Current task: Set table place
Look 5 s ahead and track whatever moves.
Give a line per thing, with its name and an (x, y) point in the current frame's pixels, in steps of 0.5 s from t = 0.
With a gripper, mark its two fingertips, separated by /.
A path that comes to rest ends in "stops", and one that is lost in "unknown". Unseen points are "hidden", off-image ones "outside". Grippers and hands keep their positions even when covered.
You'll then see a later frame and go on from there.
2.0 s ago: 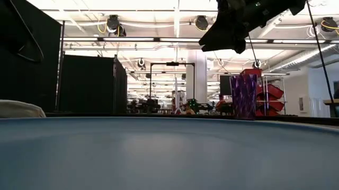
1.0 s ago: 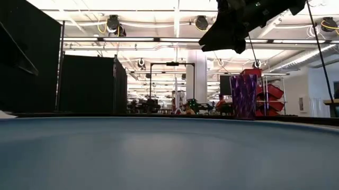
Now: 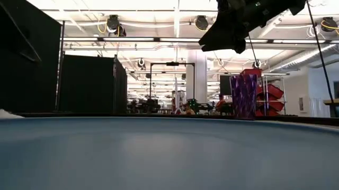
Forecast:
left gripper: outside outside outside outside (39, 59)/(42, 57) (99, 60)/(103, 59) (93, 73)/(96, 72) (78, 94)/(81, 92) (76, 103)/(79, 102) (75, 111)/(79, 110) (78, 115)/(82, 115)
right gripper: (199, 43)/(202, 50) (201, 46)/(204, 53) (202, 48)/(205, 54) (202, 47)/(205, 54) (202, 47)/(205, 54) (204, 49)/(206, 55) (207, 54)/(209, 60) (209, 58)/(211, 64) (209, 61)/(211, 66) stops

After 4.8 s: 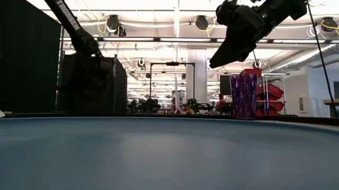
metal table knife: hidden hidden hidden hidden hidden hidden hidden hidden hidden (100, 113) (118, 105)
left gripper: (76, 115)/(80, 115) (81, 116)/(85, 116) (82, 117)/(85, 116) (82, 117)/(84, 116) (82, 116)/(84, 115) (80, 115)/(84, 114) (82, 116)/(85, 116) (82, 117)/(85, 116) (83, 117)/(85, 116) (92, 115)/(95, 114) (113, 105)/(116, 104)
right gripper: (210, 62)/(211, 67) (210, 62)/(211, 67) (210, 62)/(211, 67) (210, 62)/(211, 67) (210, 62)/(211, 67) (209, 61)/(210, 67) (210, 62)/(211, 67) (210, 62)/(211, 67) (209, 61)/(210, 66) (209, 61)/(210, 66) (199, 68)/(202, 73)

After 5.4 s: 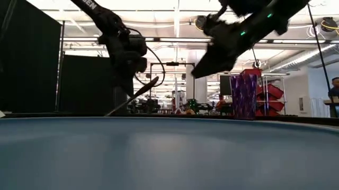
left gripper: (130, 98)/(132, 97) (135, 95)/(138, 94) (130, 96)/(132, 96) (126, 108)/(129, 107) (126, 116)/(132, 115) (136, 117)/(140, 116) (144, 117)/(148, 116) (157, 116)/(160, 115) (156, 117)/(160, 115) (151, 117)/(156, 116) (149, 118)/(154, 117)
right gripper: (191, 73)/(195, 78) (171, 85)/(176, 88) (170, 91)/(175, 94) (169, 71)/(173, 76) (182, 50)/(183, 57) (183, 53)/(185, 60) (183, 54)/(185, 60) stops

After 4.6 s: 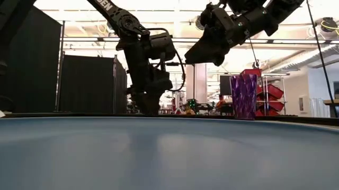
left gripper: (150, 117)/(155, 116) (149, 118)/(154, 117) (148, 118)/(154, 117) (148, 118)/(152, 117) (147, 118)/(151, 117) (147, 118)/(151, 117) (147, 118)/(151, 117) (147, 118)/(151, 117) (147, 118)/(151, 117) (153, 115)/(157, 114) (159, 112)/(163, 110)
right gripper: (185, 56)/(186, 62) (184, 55)/(186, 62) (185, 56)/(186, 62) (185, 56)/(186, 62) (185, 56)/(186, 62) (185, 56)/(186, 62) (185, 56)/(186, 62) (187, 55)/(189, 61) (192, 54)/(195, 59) (196, 51)/(199, 55) (200, 47)/(203, 52)

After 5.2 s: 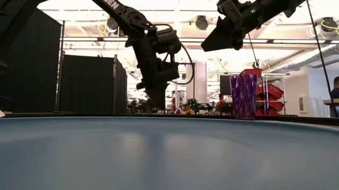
left gripper: (162, 110)/(165, 109) (164, 113)/(168, 111) (167, 115)/(170, 114) (158, 116)/(161, 115) (147, 116)/(150, 116) (146, 117)/(150, 116) (145, 117)/(150, 117) (150, 118)/(154, 117) (163, 117)/(166, 116) (168, 102)/(171, 101) (149, 68)/(151, 66)
right gripper: (201, 45)/(204, 51) (202, 48)/(206, 54) (204, 51)/(207, 56) (204, 53)/(208, 58) (204, 53)/(208, 58) (204, 53)/(208, 58) (204, 53)/(208, 58) (204, 53)/(208, 58) (205, 53)/(208, 59) (205, 60)/(208, 66) (192, 77)/(194, 82)

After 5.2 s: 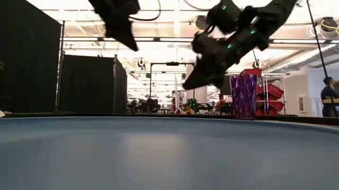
left gripper: (136, 52)/(138, 50) (126, 58)/(128, 56) (125, 58)/(127, 56) (124, 57)/(127, 55) (124, 57)/(127, 55) (124, 57)/(127, 55) (124, 57)/(127, 55) (123, 58)/(126, 56) (119, 60)/(122, 58) (117, 62)/(120, 60) (115, 63)/(119, 61)
right gripper: (183, 86)/(185, 89) (165, 106)/(168, 107) (179, 117)/(183, 117) (201, 117)/(204, 117) (196, 115)/(200, 115) (200, 116)/(203, 116) (205, 118)/(208, 118) (221, 119)/(224, 119) (244, 121)/(248, 121) outside outside

